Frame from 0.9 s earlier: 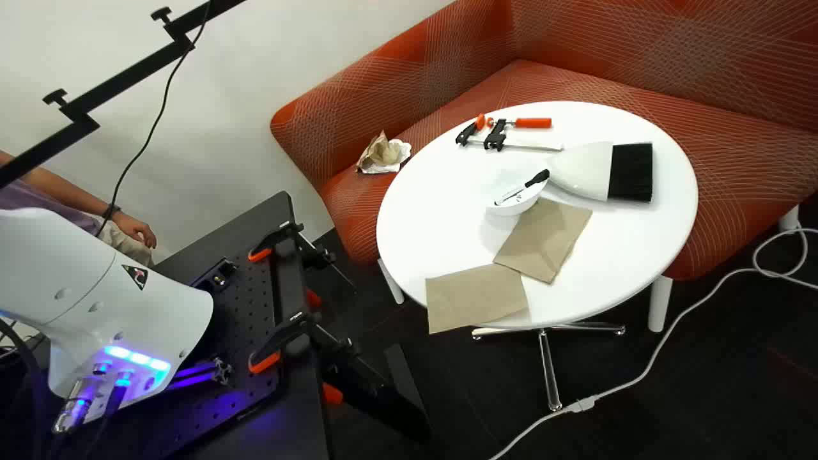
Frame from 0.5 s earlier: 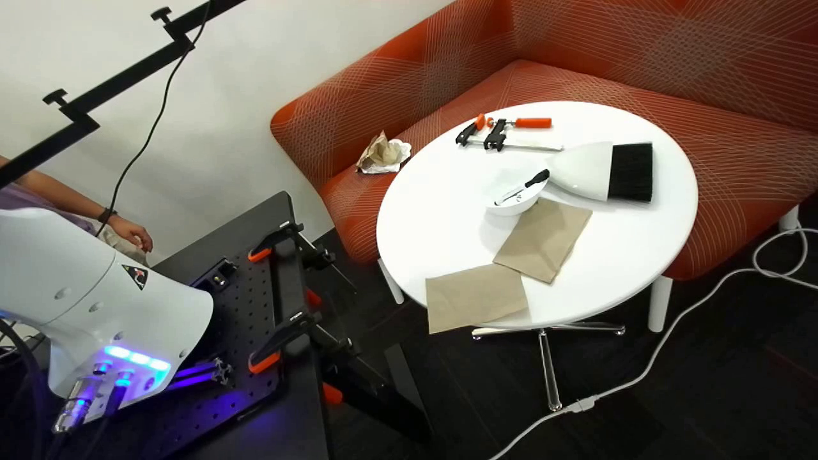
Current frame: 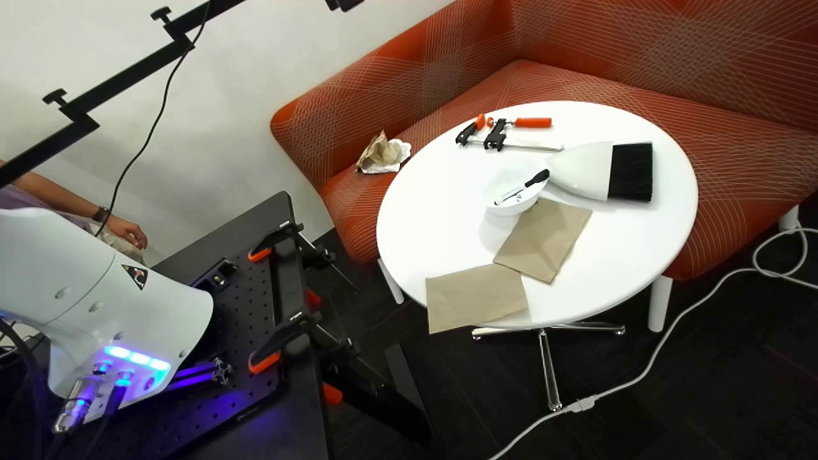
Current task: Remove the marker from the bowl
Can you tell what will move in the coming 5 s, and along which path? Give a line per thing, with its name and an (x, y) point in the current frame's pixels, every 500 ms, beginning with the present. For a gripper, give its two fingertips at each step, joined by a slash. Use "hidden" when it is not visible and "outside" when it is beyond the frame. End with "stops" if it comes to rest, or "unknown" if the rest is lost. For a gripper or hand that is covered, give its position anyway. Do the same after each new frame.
black and white marker: (524, 187) (524, 187) (524, 187) (524, 187) (524, 187) (524, 187) (524, 187) (524, 187) (524, 187) (521, 182) (513, 150)
gripper: (360, 6)/(343, 6) (412, 67)/(395, 53) (476, 103)/(460, 77) (488, 117)/(473, 88) (488, 133)/(474, 104) (500, 155)/(490, 124) (511, 173)/(507, 142) (521, 181)/(518, 165) (528, 195)/(525, 176) (525, 190)/(524, 186) (525, 155)/(524, 151)

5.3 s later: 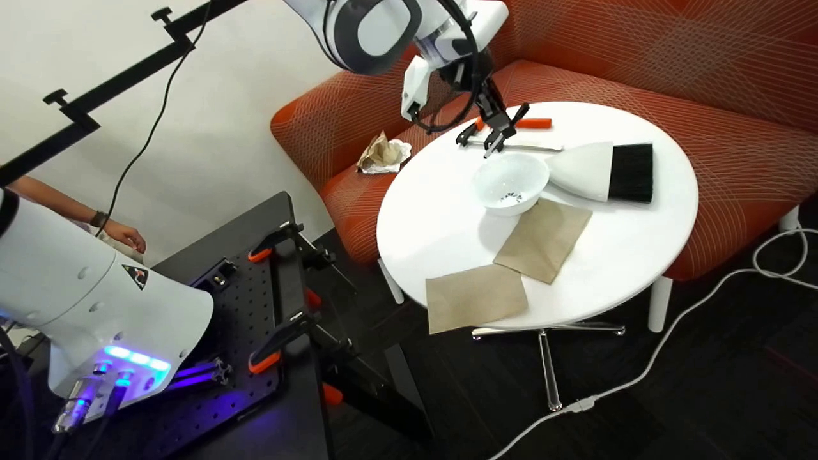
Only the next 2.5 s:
black and white marker: (507, 129) (483, 141) (458, 153) (435, 164) (442, 172) (449, 179)
gripper: (513, 133)/(511, 130) (462, 131)/(460, 128) (432, 153)/(429, 151) (439, 166)/(436, 165) (446, 168)/(439, 164) (457, 158)/(434, 149)

